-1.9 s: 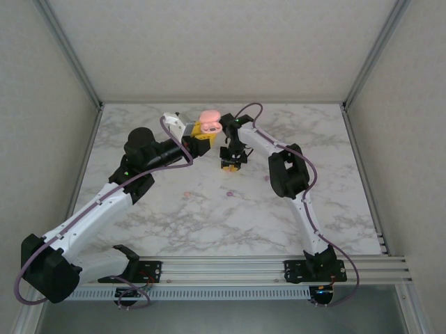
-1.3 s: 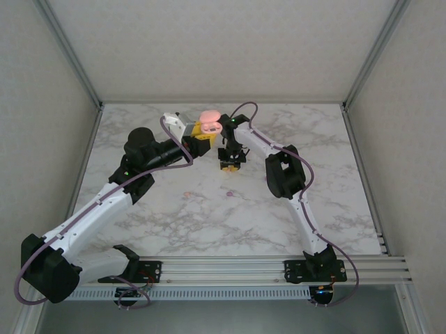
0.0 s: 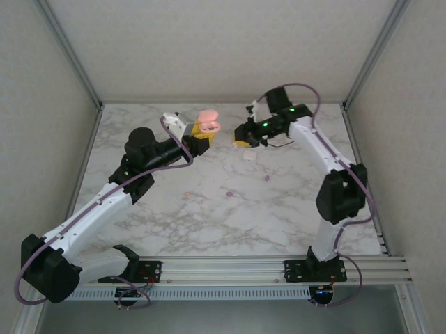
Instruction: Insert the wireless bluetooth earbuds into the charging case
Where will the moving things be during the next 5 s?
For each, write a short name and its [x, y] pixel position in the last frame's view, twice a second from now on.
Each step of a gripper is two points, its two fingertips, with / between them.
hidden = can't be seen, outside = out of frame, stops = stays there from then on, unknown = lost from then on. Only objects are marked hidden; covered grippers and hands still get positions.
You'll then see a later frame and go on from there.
pink charging case: [208, 121] [210, 122] [212, 120] [221, 124] [229, 127] [231, 128] stops
pink earbud: [235, 145] [240, 136] [243, 147] [244, 139] [245, 134] [247, 134] [248, 134] [247, 133] [237, 135] [232, 134] [229, 133]
robot's left gripper: [205, 126]/[211, 132] [207, 127]/[213, 133] [208, 125]/[214, 131] [211, 126]/[217, 132] [226, 132]/[231, 138] [228, 132]/[233, 140] [228, 133]/[233, 140] [229, 133]/[234, 140] [231, 132]/[236, 140] stops
robot's right gripper: [231, 142]/[233, 144] [240, 131]/[239, 132] [243, 142]/[243, 143] [248, 131]/[248, 131] [244, 130]/[244, 130] [247, 130]/[247, 131] [247, 131]/[248, 131] [246, 130]/[247, 131] [235, 131]/[236, 131] [231, 131]/[231, 131] [227, 131]/[228, 131]

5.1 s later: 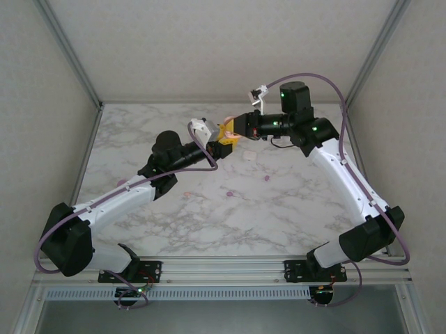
pink charging case: [233, 127] [233, 127] [234, 127] [234, 127] [235, 128] [235, 128] [234, 127] [234, 126] [234, 125] [234, 124] [225, 120]
pink earbud: [229, 133] [229, 132] [231, 132] [231, 133] [231, 133] [231, 133] [231, 133] [231, 132] [231, 130] [230, 128] [222, 126]
robot's right gripper: [227, 130]/[228, 130] [228, 128]/[229, 128] [229, 129]/[230, 129] [227, 129]/[230, 130] [229, 129]/[233, 130] [230, 130]/[234, 131] [230, 131]/[234, 133] [231, 130]/[235, 132] [231, 123]/[237, 126] [229, 124]/[234, 125] [235, 128]/[241, 129]

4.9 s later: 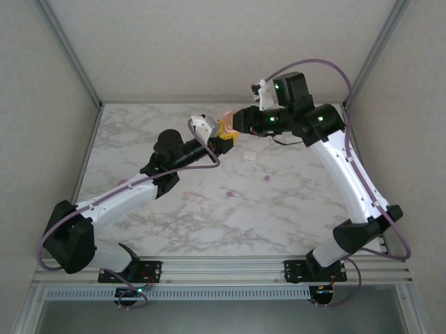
pink charging case: [232, 122] [198, 112] [187, 114] [176, 116] [170, 117] [171, 117] [172, 117] [178, 118] [199, 124] [221, 129] [226, 131]
pink earbud: [229, 127] [196, 118] [185, 120] [174, 123] [168, 124] [169, 124] [170, 124] [176, 124] [197, 129] [218, 135] [223, 136]
robot's left gripper: [230, 125]/[236, 132] [195, 118]/[202, 122] [169, 122]/[177, 127] [165, 123]/[174, 127] [166, 123]/[175, 127] [167, 123]/[176, 127] [169, 123]/[177, 128] [172, 124]/[180, 128] [194, 128]/[202, 133] [218, 134]/[224, 140] [223, 135]/[228, 141]
robot's right gripper: [230, 127]/[237, 128] [255, 134]/[263, 135] [210, 180]/[217, 180] [185, 190]/[192, 188] [184, 194]/[191, 193] [181, 198]/[188, 196] [183, 198]/[186, 197] [197, 190]/[200, 190] [231, 151]/[234, 151] [237, 136]/[241, 137] [235, 134]/[238, 134]

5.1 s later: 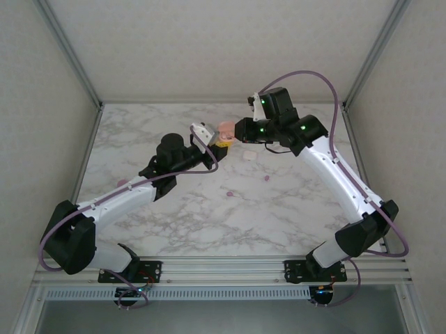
pink charging case: [226, 131] [228, 131] [229, 131] [229, 131] [229, 129] [232, 133] [232, 135] [232, 134] [231, 129] [231, 129] [238, 131]
robot's left gripper: [223, 136]/[229, 142] [225, 136]/[231, 142] [225, 136]/[231, 142] [226, 135]/[232, 142] [227, 134]/[232, 140] [228, 136]/[233, 143] [227, 135]/[232, 142] [227, 133]/[232, 141] [229, 128]/[234, 135] [226, 126]/[236, 139] [195, 128]/[214, 139]
robot's right gripper: [235, 134]/[238, 134] [233, 135]/[237, 135] [232, 135]/[236, 135] [232, 137]/[237, 136] [232, 136]/[239, 135] [238, 112]/[248, 113] [226, 123]/[237, 125] [236, 128]/[244, 135] [229, 131]/[232, 137] [231, 131]/[233, 133] [236, 134]/[239, 137]

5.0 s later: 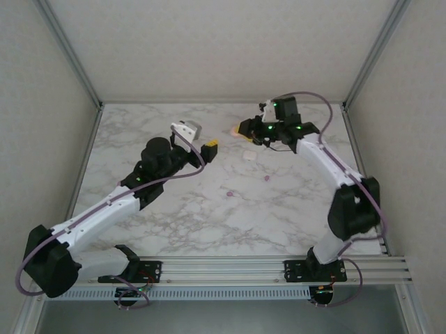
pink charging case: [238, 131] [229, 150] [227, 154] [232, 150] stops
purple charging case: [123, 187] hidden hidden [123, 187] [124, 187] [125, 187] [125, 187] [129, 185] hidden [219, 149] [224, 148]
robot's left gripper: [196, 128]/[215, 140] [149, 139]/[176, 135] [127, 156]/[154, 146] [110, 170]/[134, 159] [113, 185]/[132, 178] [117, 190]/[133, 184] [120, 191]/[133, 187] [134, 186]/[143, 184] [189, 152]/[197, 158] [218, 145]/[222, 154] [220, 148]/[223, 157]
robot's right gripper: [236, 133]/[239, 136] [223, 151]/[227, 153] [221, 155]/[227, 158] [226, 154]/[238, 158] [229, 138]/[242, 141] [234, 148]/[247, 151] [235, 148]/[248, 152] [242, 149]/[254, 153] [256, 142]/[264, 149] [240, 141]/[245, 147] [228, 142]/[233, 148]

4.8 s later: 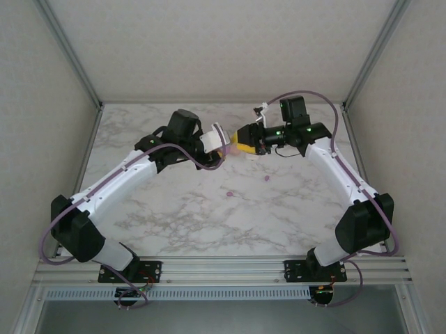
purple charging case: [224, 148] [225, 148] [225, 146] [224, 140] [226, 121] [227, 119] [228, 120] [229, 128] [226, 129] [224, 121] [224, 115]
robot's left gripper: [220, 147]/[223, 157] [220, 147]/[224, 156] [221, 147]/[225, 156] [207, 133]/[217, 148] [212, 118]/[223, 133] [220, 113]/[228, 126] [225, 116]/[229, 124] [225, 125]/[228, 133] [224, 129]/[227, 137] [222, 118]/[228, 131] [222, 112]/[228, 124]
robot's right gripper: [232, 143]/[236, 148] [226, 146]/[232, 152] [223, 149]/[226, 152] [229, 137]/[231, 140] [231, 120]/[231, 124] [231, 118]/[232, 122] [232, 119]/[232, 123] [233, 126]/[237, 132] [230, 133]/[232, 137] [229, 123]/[229, 127] [229, 119]/[229, 122]

